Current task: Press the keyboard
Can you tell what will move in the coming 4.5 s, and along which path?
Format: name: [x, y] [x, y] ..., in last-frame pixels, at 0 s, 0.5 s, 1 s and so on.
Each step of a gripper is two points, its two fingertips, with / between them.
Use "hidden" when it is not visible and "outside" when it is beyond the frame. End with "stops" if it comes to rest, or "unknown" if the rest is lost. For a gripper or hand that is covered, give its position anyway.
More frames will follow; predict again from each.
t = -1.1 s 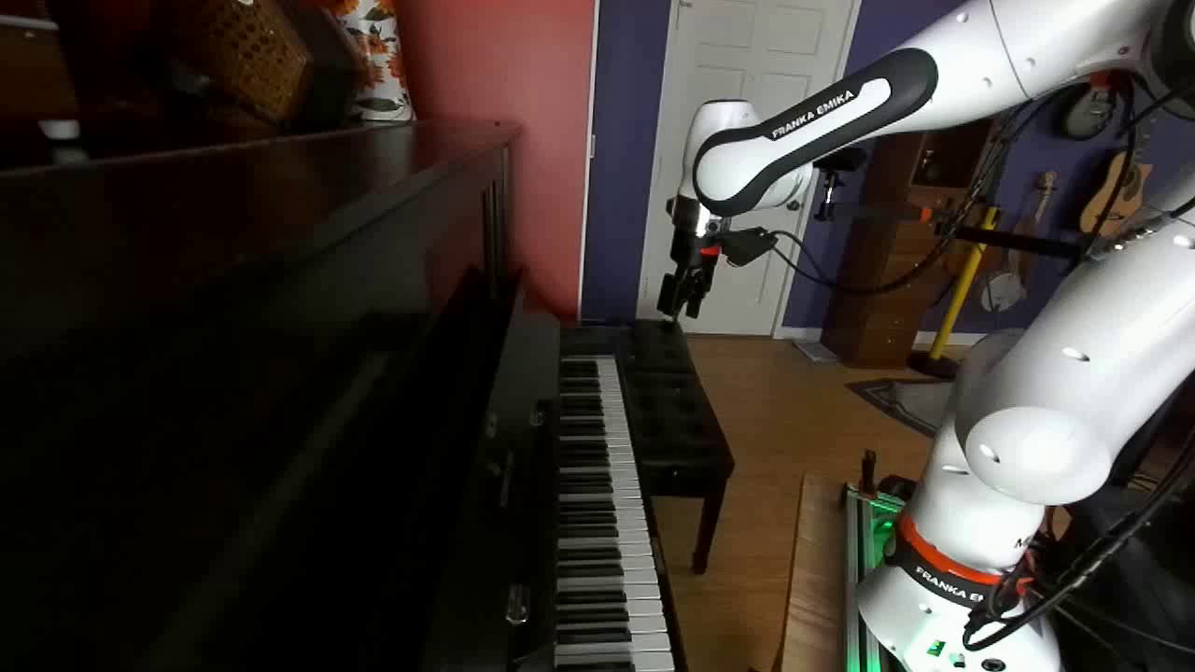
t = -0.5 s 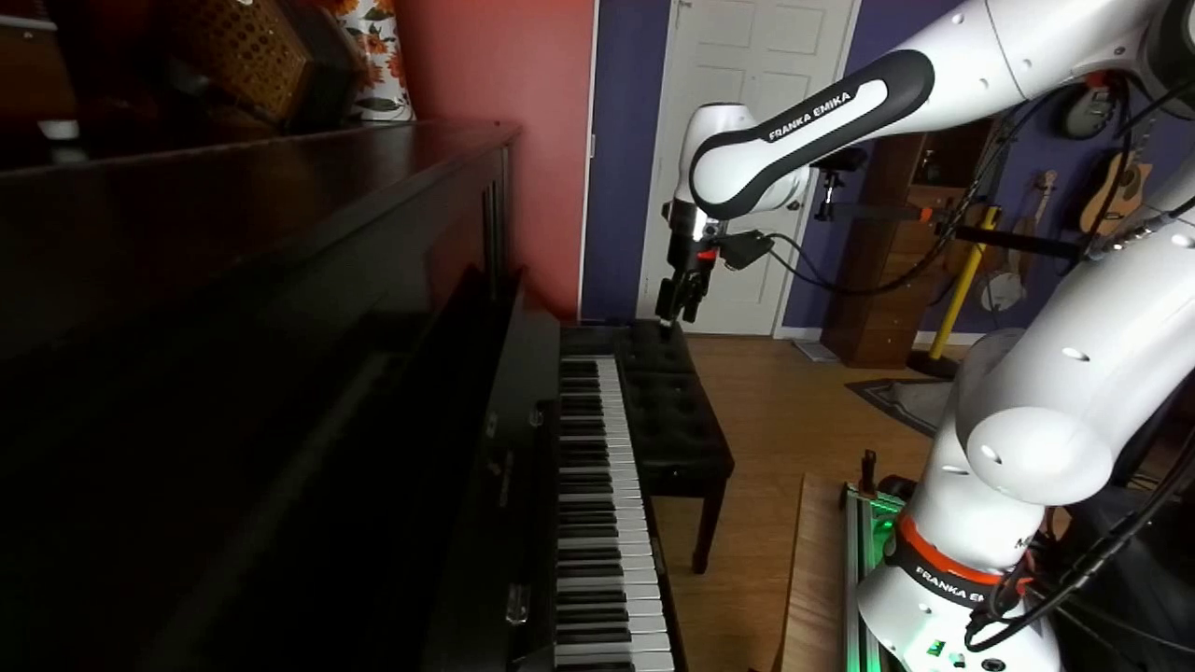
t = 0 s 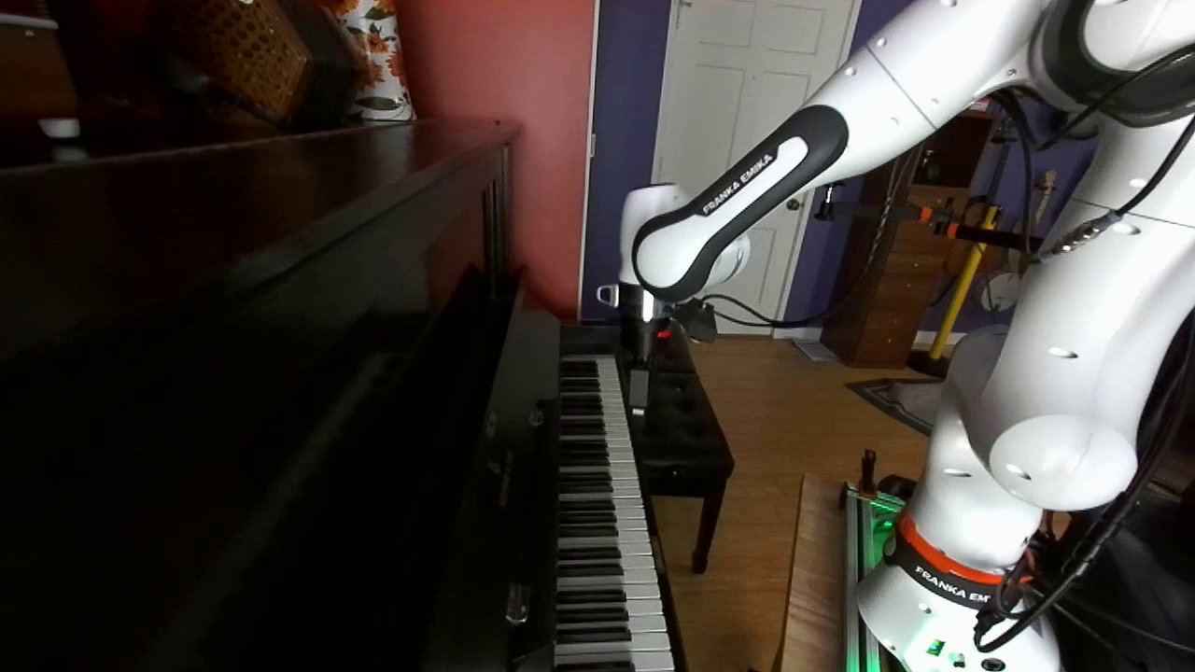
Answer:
gripper: [644, 404]/[640, 428] [634, 441]/[639, 467] [632, 439]/[636, 465] [619, 450]/[619, 469] [597, 472]/[597, 474] [587, 478]/[587, 478] [586, 481]/[586, 482] [584, 476]/[584, 483] [575, 443]/[575, 469] [580, 426]/[577, 457]

